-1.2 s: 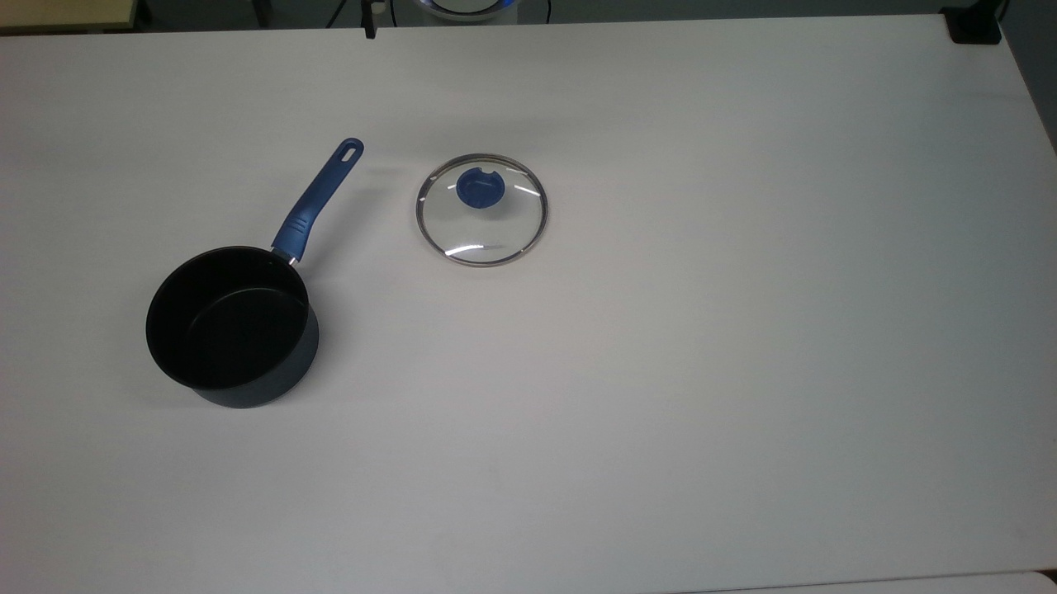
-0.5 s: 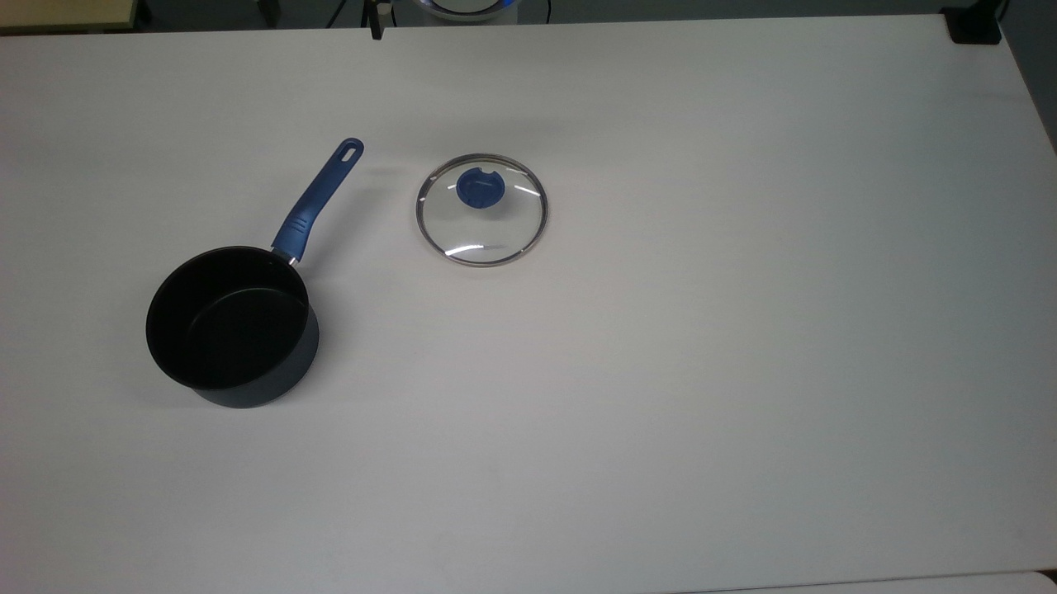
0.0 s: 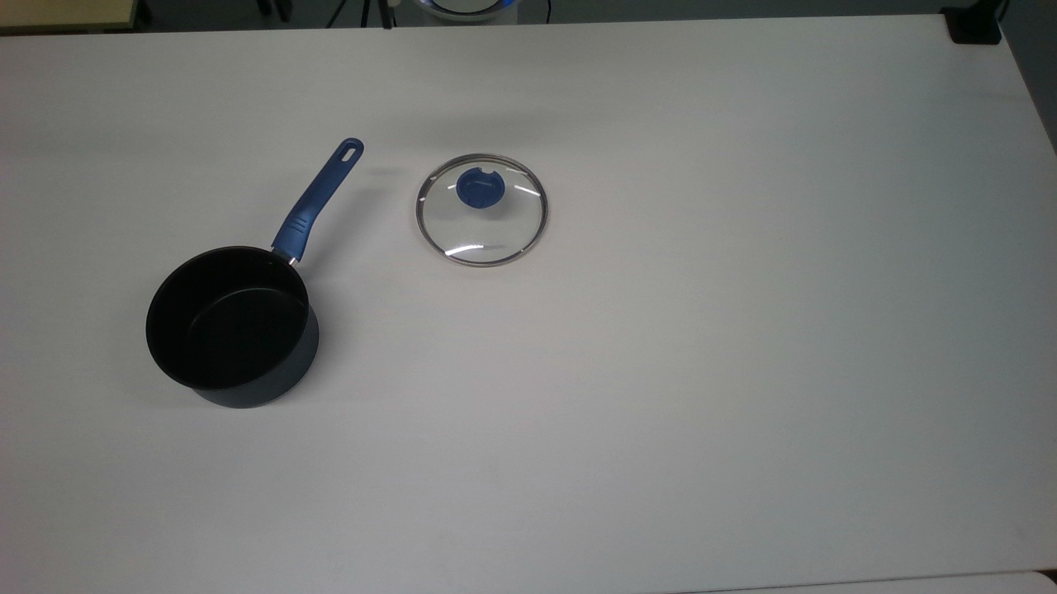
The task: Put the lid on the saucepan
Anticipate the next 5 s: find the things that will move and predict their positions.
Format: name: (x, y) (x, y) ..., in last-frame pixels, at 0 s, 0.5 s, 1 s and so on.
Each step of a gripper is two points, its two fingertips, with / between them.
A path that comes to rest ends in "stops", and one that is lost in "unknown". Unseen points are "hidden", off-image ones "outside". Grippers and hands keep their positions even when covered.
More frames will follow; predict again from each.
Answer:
glass lid with blue knob: (482, 210) (482, 210) (482, 210) (482, 210) (485, 213) (488, 201) (449, 168) (344, 196) (264, 290) (249, 310) (244, 313)
gripper: (291, 23)/(382, 27) (346, 54)/(425, 54) (426, 139)/(493, 150) (454, 178)/(518, 194) (469, 199)/(519, 212) (472, 200)/(517, 209) (456, 138)/(509, 143) (307, 163)/(357, 180) (243, 264)/(279, 294) (228, 290)/(262, 321) (221, 294)/(257, 328)

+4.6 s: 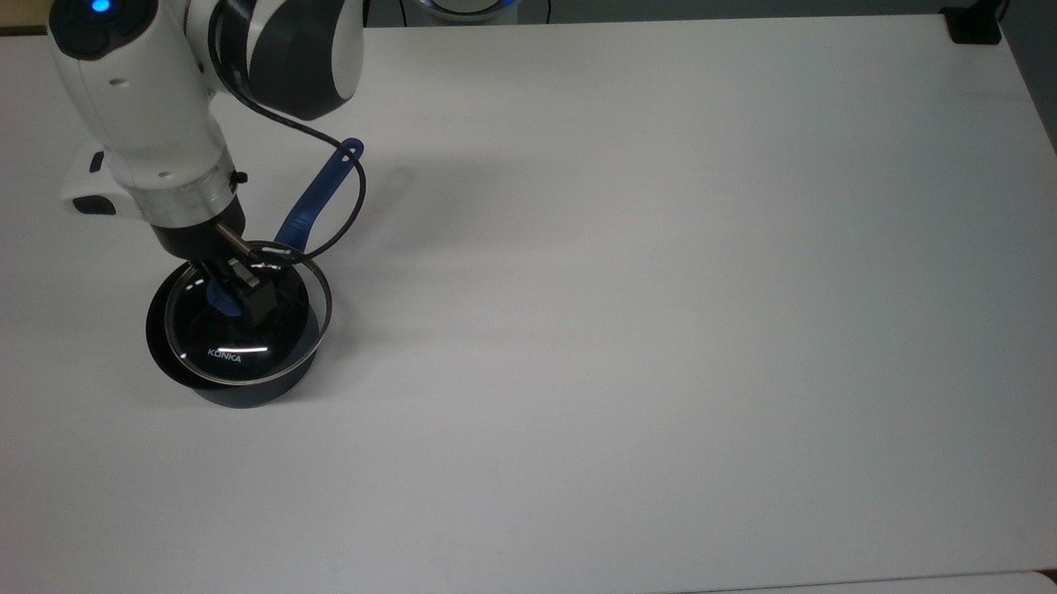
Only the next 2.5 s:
gripper: (228, 293)/(262, 325) (214, 287)/(256, 330) (178, 260)/(222, 311) (187, 114)/(239, 163) (302, 44)/(377, 78) (310, 39)/(399, 55)

